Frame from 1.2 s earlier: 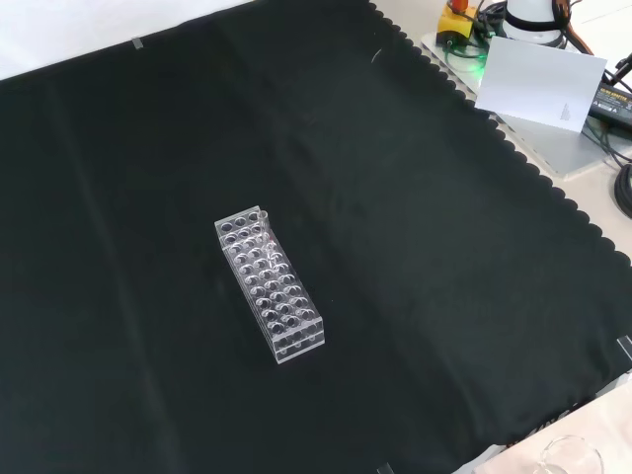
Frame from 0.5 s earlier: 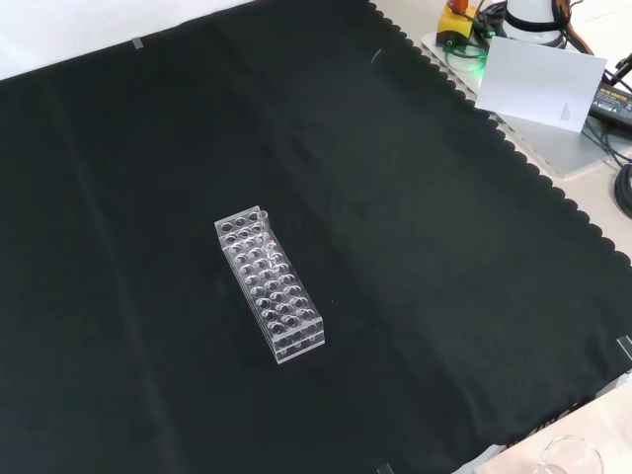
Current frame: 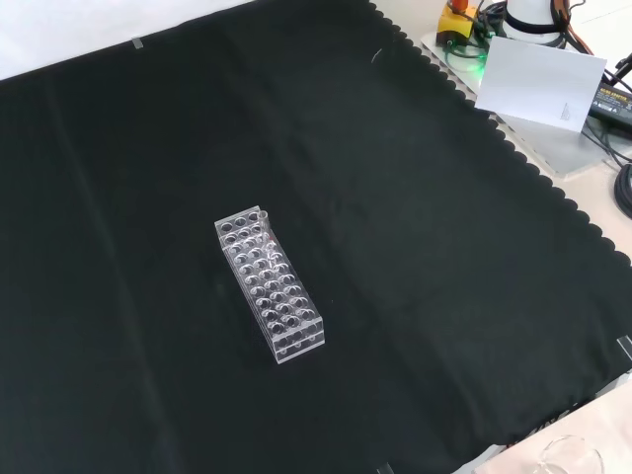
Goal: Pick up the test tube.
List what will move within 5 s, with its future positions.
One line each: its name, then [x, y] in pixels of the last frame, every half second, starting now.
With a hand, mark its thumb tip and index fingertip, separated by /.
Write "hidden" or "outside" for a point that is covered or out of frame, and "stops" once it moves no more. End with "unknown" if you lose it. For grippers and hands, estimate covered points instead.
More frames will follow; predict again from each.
white robot hand: outside outside [294, 80]/[215, 90] [280, 138]/[207, 160] [290, 163]/[227, 190] [301, 188]/[248, 219] [298, 203]/[252, 232] [285, 212]/[245, 235] [285, 215]/[251, 235] [288, 217]/[260, 234] [287, 218]/[266, 230]

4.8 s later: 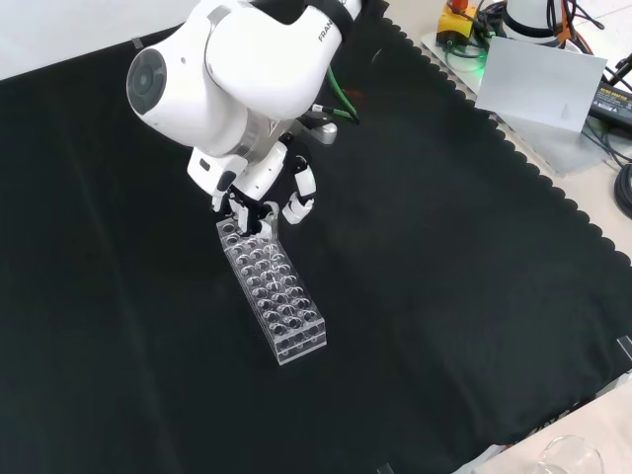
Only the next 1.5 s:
clear glass test tube: [275, 243] [275, 240] [266, 233] [262, 228]
white robot hand: [289, 218]/[266, 234] [283, 217]/[268, 224] [267, 213]/[251, 219] [263, 210]/[247, 216]

